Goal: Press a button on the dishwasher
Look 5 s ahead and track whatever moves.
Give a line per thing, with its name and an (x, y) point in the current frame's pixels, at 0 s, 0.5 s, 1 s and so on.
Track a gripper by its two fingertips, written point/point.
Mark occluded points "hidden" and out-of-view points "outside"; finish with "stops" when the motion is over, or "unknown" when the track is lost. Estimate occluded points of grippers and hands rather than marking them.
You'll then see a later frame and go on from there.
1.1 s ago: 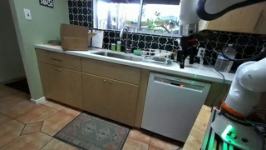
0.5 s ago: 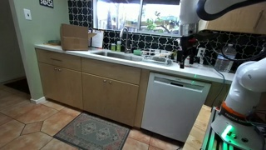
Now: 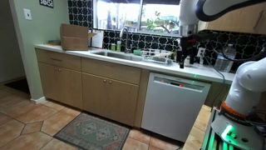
gripper: (191, 64)/(182, 68) (196, 68)/(185, 73) (191, 72)/(181, 76) (183, 75)/(173, 78) (180, 79)/(170, 81) (179, 79)/(169, 82) (174, 80)/(166, 81) (169, 81)/(167, 81) (168, 82)/(168, 82) stops

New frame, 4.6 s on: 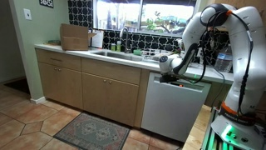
gripper: (167, 82)/(167, 82) (167, 83)/(167, 83) (167, 83)/(166, 83) (166, 83)/(166, 83) (166, 83)/(166, 83) (166, 83)/(166, 83) (166, 83)/(166, 83) (168, 81)/(168, 81) (170, 75)/(169, 75) (176, 70)/(170, 70) (183, 69)/(172, 71)

